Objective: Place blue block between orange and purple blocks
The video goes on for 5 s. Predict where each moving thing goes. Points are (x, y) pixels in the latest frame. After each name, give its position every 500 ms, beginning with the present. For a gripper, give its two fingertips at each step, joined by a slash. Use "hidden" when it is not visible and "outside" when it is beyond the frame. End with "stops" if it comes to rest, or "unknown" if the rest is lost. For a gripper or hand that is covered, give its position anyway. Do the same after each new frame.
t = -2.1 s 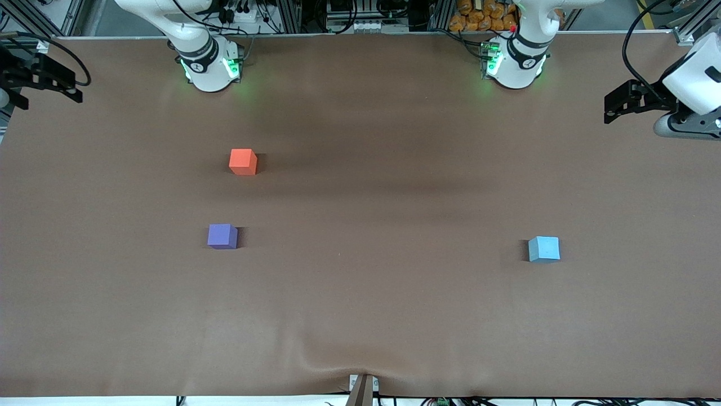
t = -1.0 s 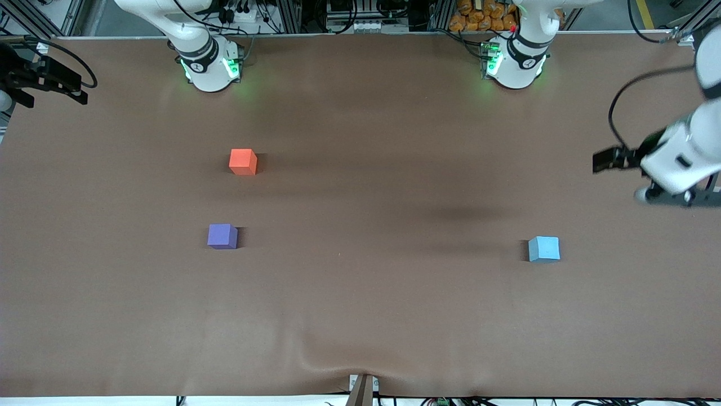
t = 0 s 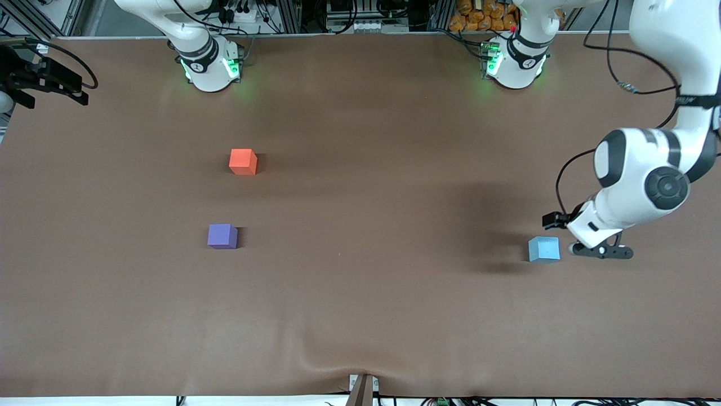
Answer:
light blue block: (544, 249) (544, 249) (544, 249) (516, 243) (483, 236) (465, 232) hidden (340, 197) stops
robot's left gripper: (548, 227)/(582, 230) (540, 246)/(572, 248) (531, 249)/(562, 251) (540, 256)/(558, 257) (512, 248)/(532, 248) (411, 210)/(430, 210) (340, 186)/(357, 187) (331, 186)/(352, 188) (326, 186)/(358, 188) (397, 206)/(436, 199) (517, 231)/(559, 221)
robot's right gripper: (36, 104)/(85, 100) (36, 104)/(86, 101) (36, 105)/(86, 101) (36, 105)/(86, 101) (36, 105)/(86, 101) (36, 105)/(85, 102) (36, 105)/(85, 102) (36, 105)/(85, 102) (41, 110)/(90, 107) (80, 144)/(124, 139) (159, 161)/(196, 149)

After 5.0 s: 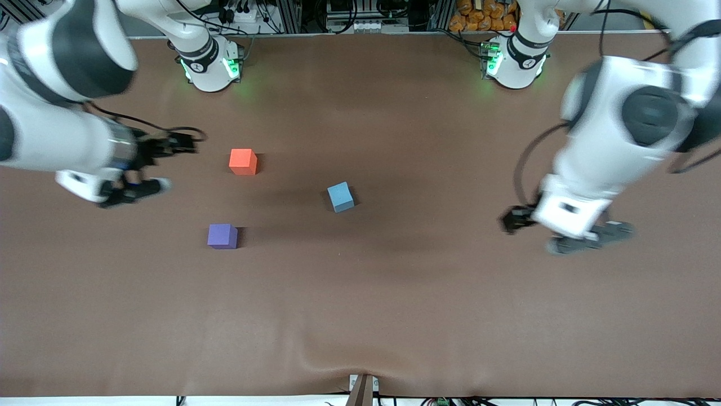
light blue block: (340, 197) (340, 197) (340, 197) (340, 197) (340, 197) (340, 197) (338, 195) (271, 189) (239, 187) (235, 191) (233, 195)
robot's left gripper: (511, 230)/(552, 221) (595, 186)/(640, 184) (597, 140)/(642, 144) (604, 139)/(652, 146) (605, 129)/(654, 135) (604, 131)/(653, 136) (611, 134)/(661, 138) stops
robot's right gripper: (153, 160)/(191, 148) (246, 191)/(279, 175) (301, 201)/(330, 185) (324, 204)/(351, 190) (324, 201)/(351, 188) (332, 200)/(358, 189) (327, 198)/(343, 192) (261, 181)/(279, 178) (229, 186)/(245, 186) (226, 190)/(242, 191) (225, 193)/(240, 195)

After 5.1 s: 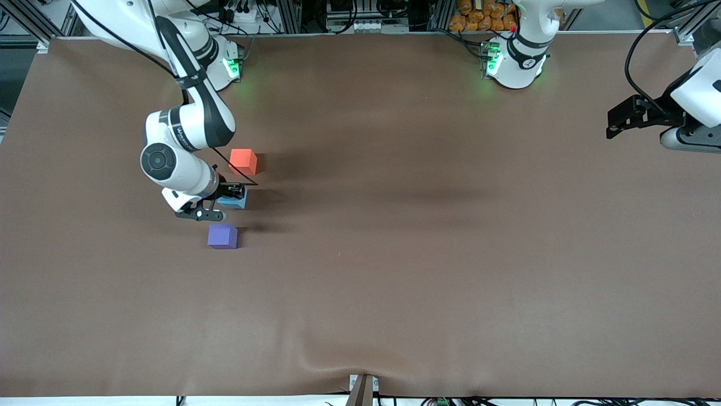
robot's right gripper: (223, 194)/(239, 196) (221, 197)/(237, 199) (224, 199)/(239, 201) (219, 196)/(242, 199) (196, 186)/(229, 188) (138, 183)/(178, 186) (78, 150)/(122, 152) (61, 134)/(107, 131) (62, 116)/(109, 115) (57, 118)/(104, 115) (52, 118)/(99, 115)

